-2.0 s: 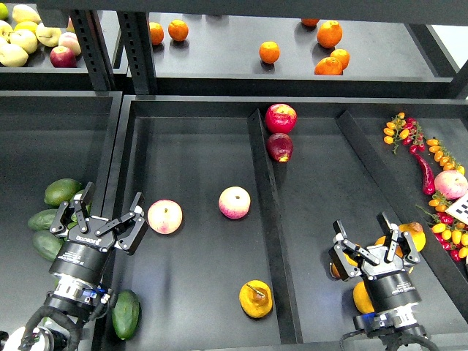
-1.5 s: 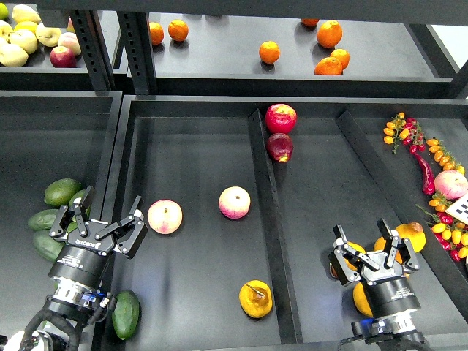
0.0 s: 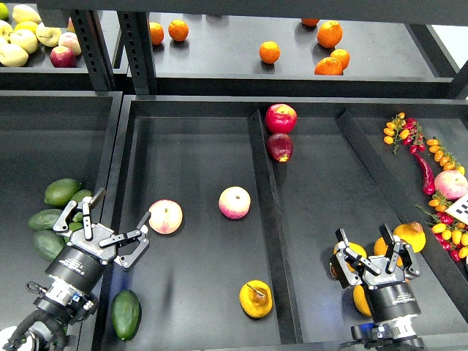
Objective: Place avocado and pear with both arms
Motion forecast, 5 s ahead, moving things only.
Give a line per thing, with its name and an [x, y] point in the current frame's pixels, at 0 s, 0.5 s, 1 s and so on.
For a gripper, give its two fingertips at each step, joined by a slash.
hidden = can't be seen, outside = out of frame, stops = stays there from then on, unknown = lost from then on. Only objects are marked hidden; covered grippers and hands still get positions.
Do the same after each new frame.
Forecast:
robot's left gripper: [114, 187]/[153, 214] [149, 184]/[165, 229] [191, 195]/[174, 237] [191, 240]/[152, 260] [169, 275]/[126, 276] [155, 278]/[113, 273] [153, 308]/[110, 304] [147, 330]/[104, 327] [144, 312]/[102, 311] [145, 311]/[104, 310] [146, 308]/[105, 308]
robot's right gripper: [379, 230]/[340, 233] [389, 218]/[351, 217] [408, 181]/[371, 177] [410, 170]/[373, 165] [407, 145]/[371, 138] [406, 144]/[370, 138] [405, 146]/[369, 139] [400, 148]/[365, 140] stops

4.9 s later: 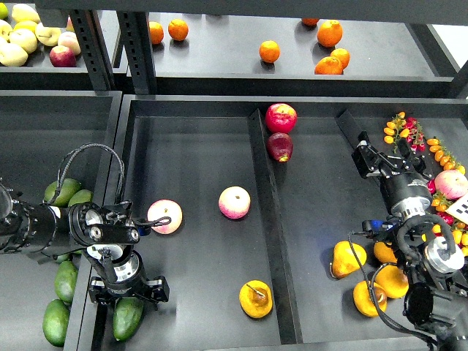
dark green avocado: [128, 316] [129, 316] [130, 317] [137, 318] [150, 300] [142, 257] [81, 238] [20, 218] [8, 217] [29, 234] [48, 250]
robot's left gripper: [146, 307]/[106, 307] [141, 314]/[108, 314] [135, 318]/[113, 318] [141, 316]/[127, 317] [149, 303]/[138, 304] [164, 239]/[154, 241] [79, 176]/[69, 182] outside [10, 216]/outside [31, 234]/[20, 241] [53, 249]/[42, 255]
robot's right gripper: [396, 146]/[362, 139] [396, 148]/[361, 140] [392, 148]/[358, 141] [392, 149]/[357, 141] [389, 151]/[354, 143] [386, 152]/[352, 145] [384, 153]/[349, 146] [376, 151]/[342, 146] [372, 152]/[338, 147] [367, 152]/[333, 148] [367, 154]/[333, 150]

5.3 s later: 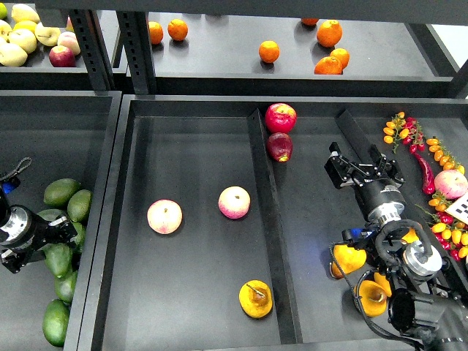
dark green avocado: [58, 257] [56, 269] [51, 273] [51, 273] [50, 275] [45, 281] [35, 291] stops
green avocado: [56, 322] [53, 325] [50, 328] [50, 328] [49, 330] [45, 339] stops
green avocado: [67, 282] [64, 289] [60, 293] [60, 293] [61, 295] [63, 301] stops
robot's left gripper: [62, 259]/[51, 266] [58, 269]/[46, 276] [50, 282]/[35, 290] [51, 282]/[29, 294] [58, 275]/[23, 294] [62, 265]/[22, 286] [57, 237]/[17, 258] [52, 199]/[13, 220] [91, 163]/[59, 188] [156, 149]/[131, 178] [197, 145]/[188, 185]
robot's right gripper: [367, 154]/[333, 150] [367, 154]/[332, 150] [367, 155]/[332, 151] [364, 156]/[330, 152] [364, 156]/[330, 153] [364, 156]/[329, 153] [364, 156]/[329, 153] [364, 156]/[329, 153] [364, 157]/[329, 154] [359, 159]/[325, 157] [356, 162]/[322, 160]

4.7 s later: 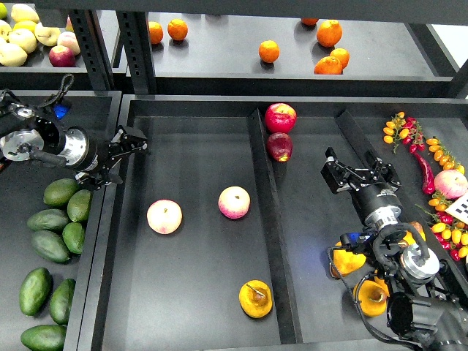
robot's left gripper: [175, 145]/[155, 178] [209, 146]/[212, 188] [179, 121]/[204, 159] [139, 134]/[174, 167] [124, 147]/[161, 178] [121, 154]/[159, 185] [128, 153]/[164, 185] stops
robot's right gripper: [357, 162]/[322, 160] [355, 161]/[321, 159] [348, 164]/[314, 166] [350, 160]/[316, 177] [323, 187]/[301, 226] [310, 211]/[300, 254] [295, 247]/[295, 291] [282, 268]/[285, 311] [274, 272]/[276, 312] [269, 274]/[270, 310] [263, 278]/[263, 308]

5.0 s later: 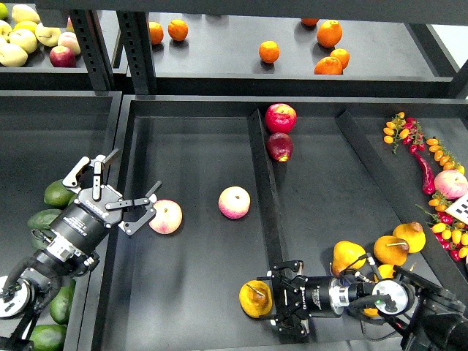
yellow pear: [256, 299] [254, 296] [252, 287] [269, 246] [303, 243] [322, 267] [319, 277] [314, 279] [317, 286] stops
robot's left gripper: [129, 155]/[166, 187] [130, 155]/[166, 187] [132, 156]/[168, 189] [135, 159]/[172, 191] [137, 160]/[173, 192] [137, 160]/[173, 192] [137, 160]/[173, 192] [137, 160]/[173, 192] [137, 160]/[173, 193] [139, 159]/[175, 192] [141, 161]/[176, 195]
robot's right gripper: [262, 278]/[262, 307] [259, 284]/[259, 299] [256, 279]/[256, 289] [273, 229]/[272, 239] [320, 241]/[318, 251] [331, 264]/[330, 274] [323, 269]/[321, 280] [319, 274]/[317, 285] [324, 274]/[322, 295] [326, 264]/[322, 303] [326, 236]/[320, 275]

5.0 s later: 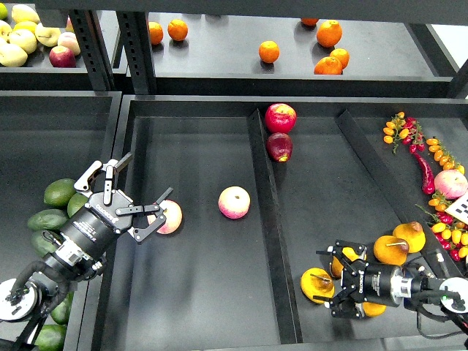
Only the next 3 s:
robot's left gripper: [141, 161]/[176, 195] [141, 162]/[177, 196] [144, 161]/[179, 195] [137, 155]/[173, 187] [115, 129]/[155, 160] [115, 76]/[160, 108] [113, 146]/[154, 173]
robot's right gripper: [327, 226]/[320, 265] [321, 112]/[292, 143] [298, 124]/[266, 146] [315, 166]/[281, 178] [337, 152]/[298, 160] [368, 117]/[326, 122] [358, 165]/[319, 166]

